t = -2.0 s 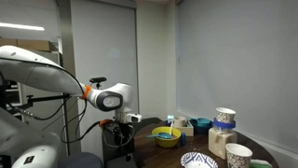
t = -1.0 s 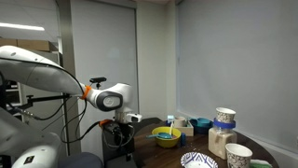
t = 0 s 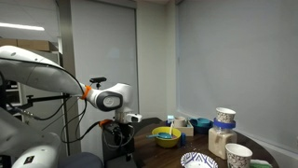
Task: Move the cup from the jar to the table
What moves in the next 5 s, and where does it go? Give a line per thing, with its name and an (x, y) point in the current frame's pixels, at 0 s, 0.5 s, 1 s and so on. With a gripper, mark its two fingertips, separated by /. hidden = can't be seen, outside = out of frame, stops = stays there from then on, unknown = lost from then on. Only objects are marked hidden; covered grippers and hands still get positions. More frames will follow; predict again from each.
gripper: (128, 160)/(119, 153) (128, 160)/(119, 153) (128, 160)/(119, 153) (128, 160)/(119, 153) (128, 160)/(119, 153) (129, 160)/(120, 153) (143, 141)/(135, 136) (147, 131)/(140, 127) (165, 120)/(158, 116) (196, 98)/(189, 95) (202, 96)/(194, 92)

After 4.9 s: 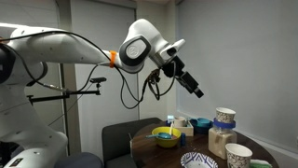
patterned paper cup: (225, 116) (225, 116) (225, 116) (225, 116) (225, 116) (225, 116) (224, 115) (224, 105) (215, 93) (201, 104) (199, 117)
blue jar lid: (224, 124) (224, 124) (224, 124) (224, 124) (224, 124) (224, 124) (223, 123) (226, 124) (240, 139) stops
gripper: (202, 96)/(194, 92) (204, 103)/(198, 97) (221, 110)/(214, 102) (236, 104)/(227, 99) (230, 114)/(224, 105) (230, 118)/(227, 111) (225, 115)/(225, 113) (226, 105)/(226, 105) (217, 91)/(216, 91) (203, 101)/(203, 101) (201, 113)/(201, 112)

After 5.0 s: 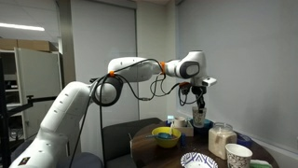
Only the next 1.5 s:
patterned paper cup: (199, 117) (197, 125) (197, 129) (197, 132)
gripper: (201, 113)/(201, 112) (199, 121)/(199, 121) (199, 124)/(199, 122) (203, 109)/(201, 104)

